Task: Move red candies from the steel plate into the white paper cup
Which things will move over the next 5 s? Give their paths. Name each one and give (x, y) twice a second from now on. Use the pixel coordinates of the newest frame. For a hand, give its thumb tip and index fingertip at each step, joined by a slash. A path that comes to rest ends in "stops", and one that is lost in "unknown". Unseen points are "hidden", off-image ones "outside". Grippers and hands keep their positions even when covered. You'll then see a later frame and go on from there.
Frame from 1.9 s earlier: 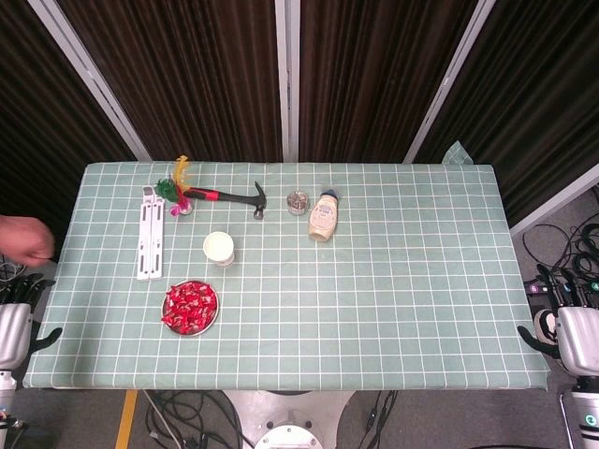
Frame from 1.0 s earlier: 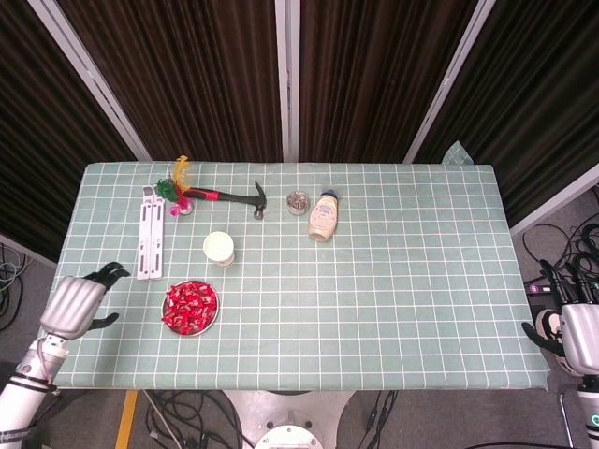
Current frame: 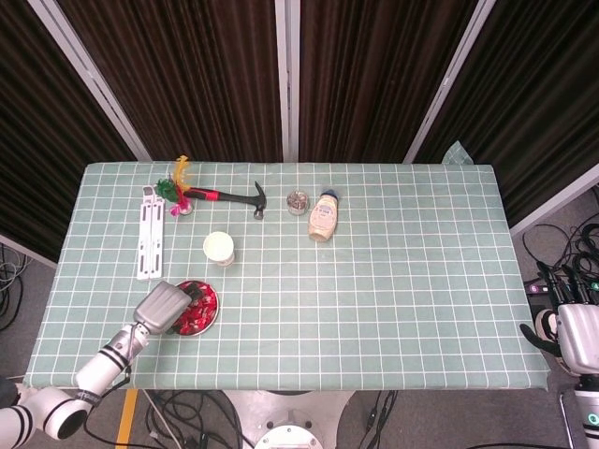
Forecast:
red wrapped candy: (190, 308) (189, 309) (189, 309) (192, 305) (205, 270) (216, 246) (226, 241) (223, 251) stops
left robot hand: (181, 326)/(197, 303) (181, 323)/(192, 305) (184, 317)/(192, 305) (188, 312)/(197, 300) (202, 278)/(209, 267) (213, 253)/(220, 242) (223, 248)/(229, 239) (219, 246)/(229, 234) (183, 275)/(193, 259) (157, 300)/(165, 282) (159, 298)/(170, 277)
right robot hand: (521, 326)/(538, 262) (523, 326)/(540, 263) (525, 328)/(542, 265) (527, 328)/(544, 264) (531, 328)/(550, 264) (535, 328)/(555, 265) (537, 328)/(558, 266) (536, 326)/(557, 263) (533, 326)/(553, 262) (528, 326)/(546, 263) (529, 327)/(547, 264)

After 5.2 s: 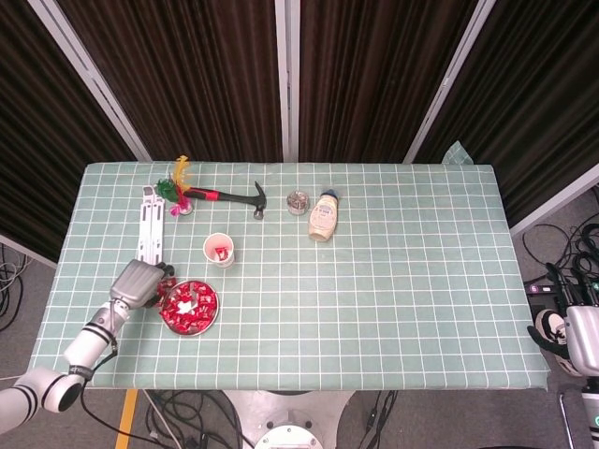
red wrapped candy: (168, 283) (168, 284) (164, 287) (163, 280) (185, 251) (211, 245) (220, 252) stops
left robot hand: (160, 297)/(172, 275) (164, 296)/(172, 278) (163, 294)/(168, 282) (163, 285)/(166, 276) (186, 258)/(189, 247) (209, 250)/(217, 233) (191, 269)/(204, 245) (156, 302)/(167, 280) (156, 314)/(165, 294) (154, 315)/(160, 299) (152, 310)/(155, 297)

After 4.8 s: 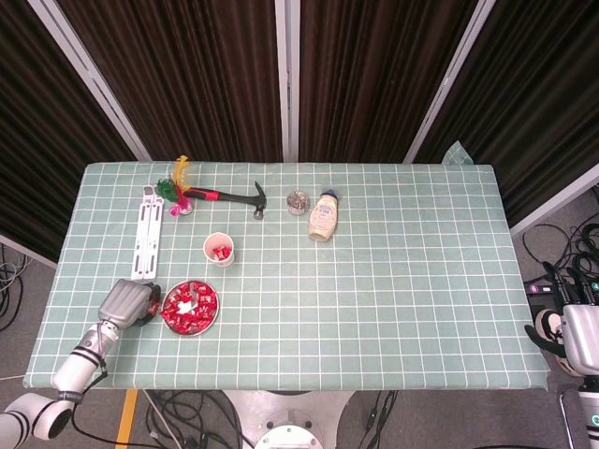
red wrapped candy: (153, 308) (151, 300) (180, 258) (214, 246) (221, 253) stops
left robot hand: (153, 313)/(156, 300) (150, 305)/(154, 293) (179, 263)/(183, 252) (212, 254)/(218, 241) (216, 253)/(228, 230) (171, 288)/(183, 255) (177, 312)/(184, 284) (180, 311)/(187, 289) (182, 310)/(186, 292) (180, 308)/(179, 295) (185, 294)/(188, 284)
right robot hand: (526, 326)/(544, 263) (528, 326)/(545, 263) (524, 328)/(541, 264) (520, 331)/(535, 267) (521, 330)/(536, 266) (517, 326)/(530, 263) (515, 327)/(528, 264) (519, 328)/(534, 264) (521, 328)/(536, 264) (522, 327)/(538, 264) (524, 328)/(541, 264)

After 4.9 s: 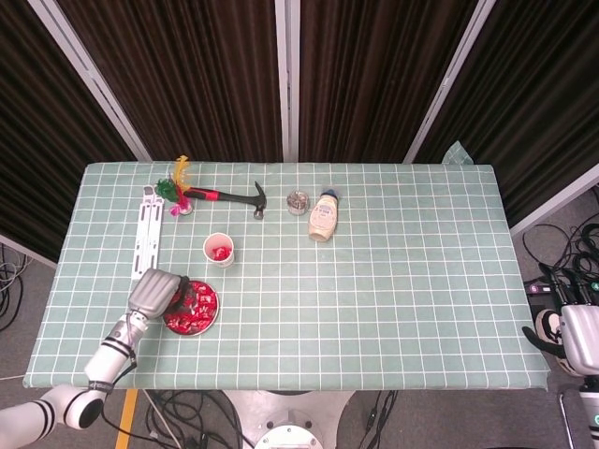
red wrapped candy: (176, 297) (198, 261) (213, 242) (218, 247) stops
red wrapped candy: (186, 299) (186, 299) (186, 299) (186, 299) (186, 299) (186, 299) (187, 300) (189, 300) (189, 286) (204, 251) (218, 248)
left robot hand: (181, 301)/(183, 291) (203, 266)/(206, 256) (219, 247)/(222, 237) (210, 250)/(217, 231) (183, 296)/(196, 270) (182, 306)/(196, 283) (187, 308)/(195, 286) (190, 309)/(193, 289) (189, 293)/(193, 280) (203, 258)/(207, 246) (213, 250)/(224, 235)

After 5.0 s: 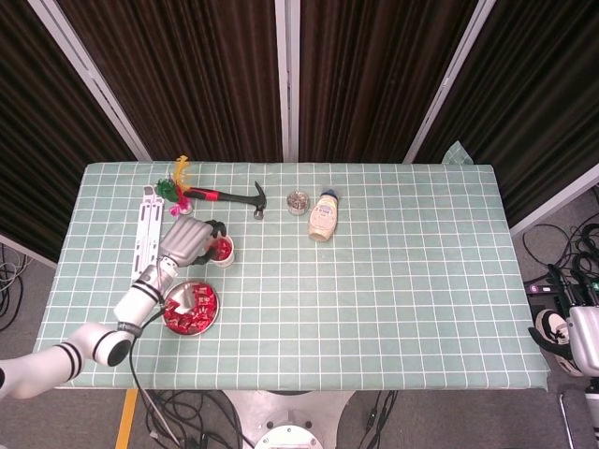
red wrapped candy: (171, 306) (171, 306) (171, 306) (171, 306) (173, 307) (170, 308) (178, 290) (218, 246) (224, 243) (222, 248) (221, 248)
left robot hand: (213, 250)/(224, 235) (190, 265)/(200, 240) (174, 310)/(181, 286) (170, 319)/(178, 296) (171, 318)/(178, 297) (172, 314)/(175, 300) (183, 295)/(185, 285) (223, 252)/(226, 241) (225, 247)/(231, 237) (217, 252)/(232, 224) (170, 279)/(182, 250)

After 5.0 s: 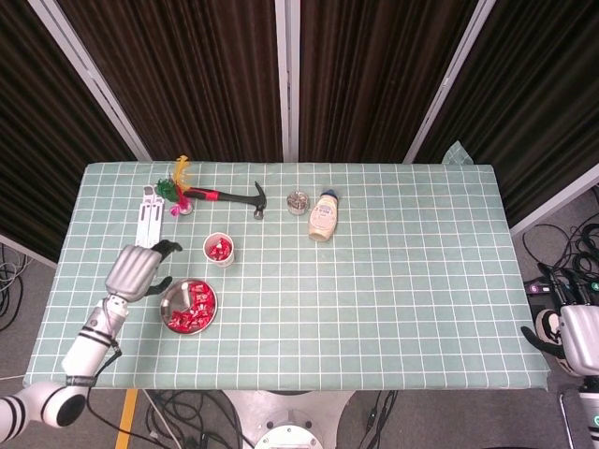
red wrapped candy: (200, 289) (200, 289) (200, 290) (200, 292) (201, 295) (197, 297) (193, 297) (195, 273) (211, 255) (223, 245) (223, 245)
left robot hand: (170, 279)/(182, 250) (186, 296)/(199, 272) (191, 305)/(204, 283) (192, 307)/(204, 285) (196, 308)/(206, 288) (193, 307)/(202, 291) (191, 303)/(195, 291) (195, 279)/(197, 268) (212, 260)/(215, 250) (218, 252)/(226, 239) (173, 262)/(179, 238)

